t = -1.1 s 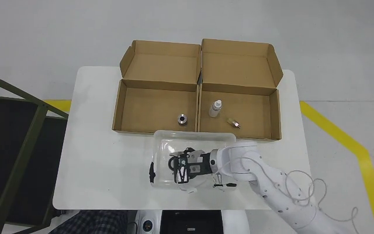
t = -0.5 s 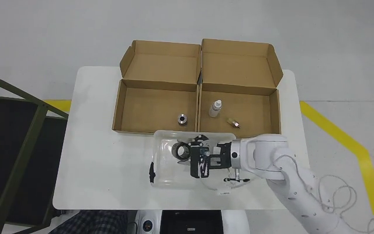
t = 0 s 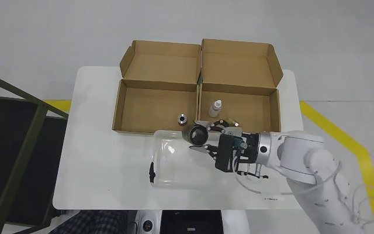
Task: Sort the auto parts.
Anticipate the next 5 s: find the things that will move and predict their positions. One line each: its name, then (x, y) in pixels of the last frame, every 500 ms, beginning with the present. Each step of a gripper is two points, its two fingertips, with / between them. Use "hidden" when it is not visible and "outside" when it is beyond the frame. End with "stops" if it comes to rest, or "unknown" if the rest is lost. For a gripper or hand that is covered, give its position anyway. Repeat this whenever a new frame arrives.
black cylindrical sleeve: (195, 135) (205, 124) (210, 118) (196, 122) (185, 119) (184, 113) (184, 107) stops
robot's right gripper: (190, 146)/(194, 124) (201, 133)/(208, 110) (204, 128)/(211, 105) (189, 134)/(193, 113) (178, 126)/(183, 108) (175, 111)/(180, 95) (175, 105)/(181, 90) (176, 106)/(183, 92) (177, 107)/(183, 94) (174, 112)/(185, 91) (167, 111)/(180, 84)

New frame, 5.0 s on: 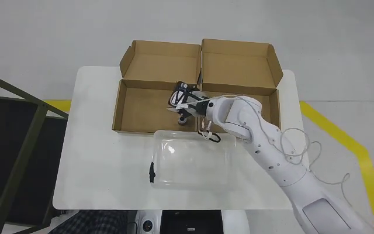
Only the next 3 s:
robot's right gripper: (167, 111)/(180, 84) (184, 119)/(205, 81) (220, 125)/(248, 89) (253, 134)/(287, 104) (273, 146)/(309, 120) (275, 148)/(312, 123) (275, 148)/(312, 123)

